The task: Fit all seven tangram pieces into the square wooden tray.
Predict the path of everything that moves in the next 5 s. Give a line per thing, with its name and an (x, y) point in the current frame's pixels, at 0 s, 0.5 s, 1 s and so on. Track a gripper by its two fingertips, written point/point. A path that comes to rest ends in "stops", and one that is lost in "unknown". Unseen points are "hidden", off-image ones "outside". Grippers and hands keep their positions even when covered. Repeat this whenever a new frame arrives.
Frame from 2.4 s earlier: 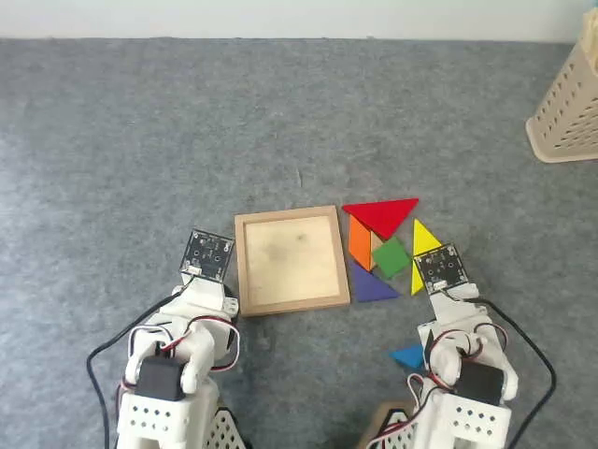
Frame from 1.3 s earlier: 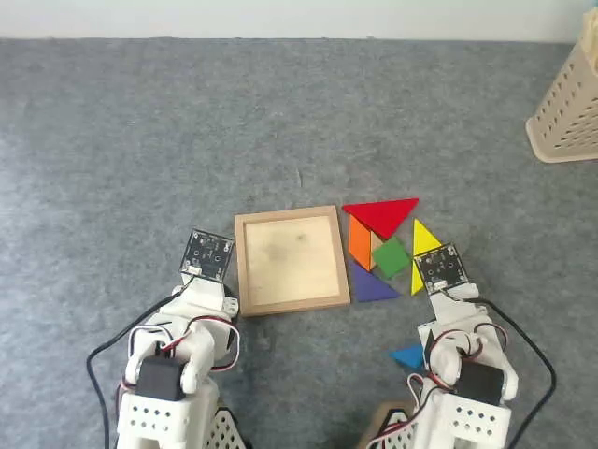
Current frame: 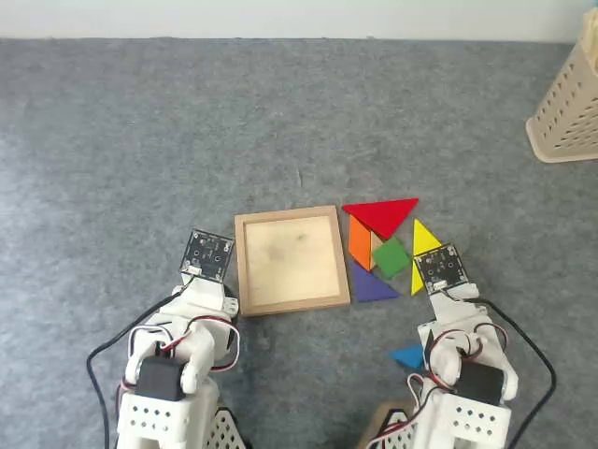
yellow large triangle: (426, 255) (426, 255) (426, 255) (426, 255) (426, 255) (426, 255) (426, 255) (428, 257) (432, 261) stops
right gripper: (437, 334)/(447, 331) (437, 334)/(447, 331) (437, 334)/(447, 331) (441, 328)/(451, 325) (448, 317)/(458, 314) (438, 263)/(449, 260) (418, 246)/(439, 242) (420, 256)/(446, 251) (427, 257)/(454, 254) (434, 258)/(462, 256) (429, 260)/(459, 258)

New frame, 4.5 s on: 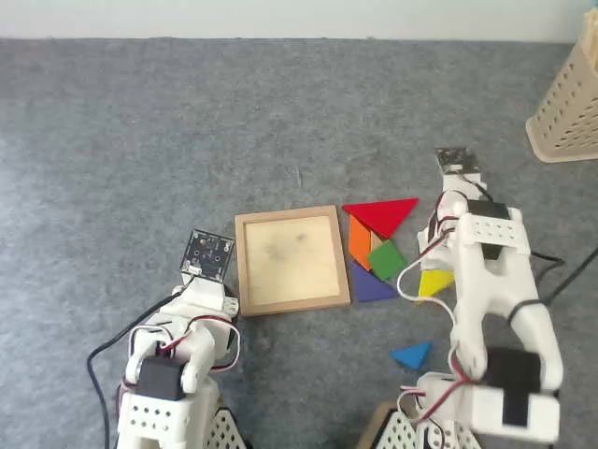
yellow large triangle: (436, 264) (434, 263) (432, 262) (430, 259) (427, 251) (422, 248) (422, 248) (423, 249) (424, 251) stops
right gripper: (434, 259)/(462, 257) (428, 260)/(459, 258) (423, 262)/(456, 259) (419, 261)/(453, 258) (415, 256)/(449, 252) (414, 246)/(446, 243) (410, 233)/(442, 228) (406, 242)/(439, 236) (406, 240)/(440, 234) (407, 238)/(440, 232) (410, 242)/(443, 236)

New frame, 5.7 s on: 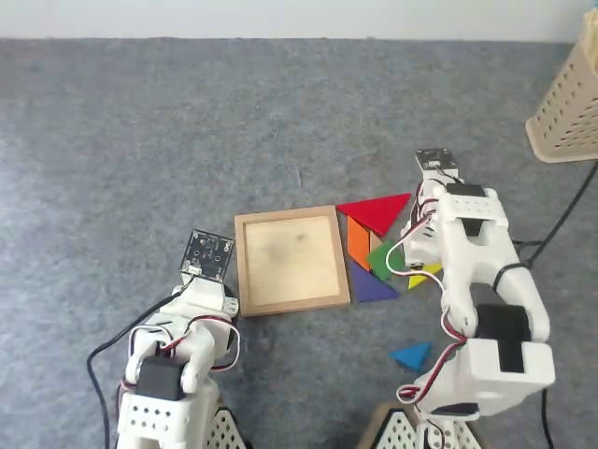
yellow large triangle: (429, 254) (422, 251) (417, 250) (418, 250) (426, 250) (426, 250) (426, 250) (424, 244) (423, 243) (421, 239) (413, 251)
right gripper: (419, 255)/(450, 252) (418, 249)/(448, 246) (417, 246)/(447, 243) (405, 252)/(437, 249) (417, 253)/(448, 249) (412, 249)/(447, 244) (410, 255)/(446, 246) (411, 253)/(445, 242) (415, 236)/(447, 229) (409, 233)/(442, 225) (403, 248)/(435, 238)

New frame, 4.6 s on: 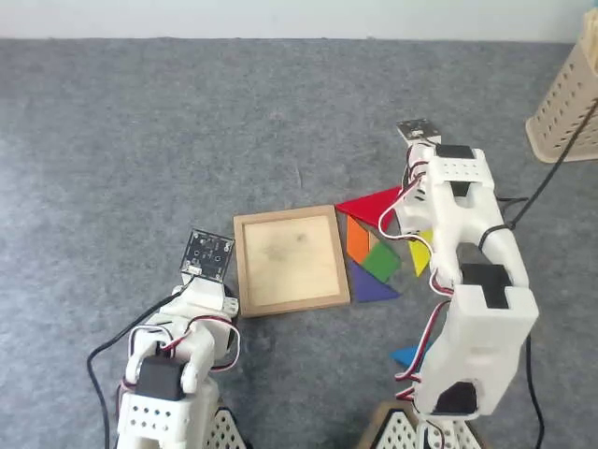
yellow large triangle: (420, 239) (411, 254) (406, 258) (411, 258) (421, 253) (429, 247) (398, 233) (391, 230) (391, 230) (387, 233) (356, 240)
red large triangle: (375, 207) (374, 205) (374, 205) (374, 205) (374, 205) (374, 205) (374, 203) (374, 203) (374, 203) (374, 203) (363, 199)
green square: (381, 262) (379, 263) (373, 264) (374, 265) (376, 267) (376, 268) (377, 270) (377, 270) (377, 270) (377, 270) (372, 283)
orange parallelogram: (358, 241) (358, 241) (356, 241) (356, 240) (356, 240) (356, 240) (355, 242) (355, 242) (355, 242) (355, 242) (348, 251)
tan small triangle: (376, 248) (376, 248) (374, 247) (374, 247) (374, 247) (374, 247) (374, 247) (374, 247) (374, 247) (374, 247) (364, 259)
purple medium triangle: (370, 286) (368, 287) (365, 292) (364, 293) (364, 293) (364, 293) (364, 293) (364, 293) (364, 293) (364, 293) (363, 306)
right gripper: (407, 232)/(441, 224) (402, 252)/(434, 241) (410, 251)/(439, 241) (402, 257)/(435, 248) (408, 253)/(443, 245) (417, 246)/(447, 239) (342, 244)/(367, 233) (374, 222)/(402, 214) (413, 212)/(444, 207) (410, 224)/(443, 219) (373, 237)/(405, 226)

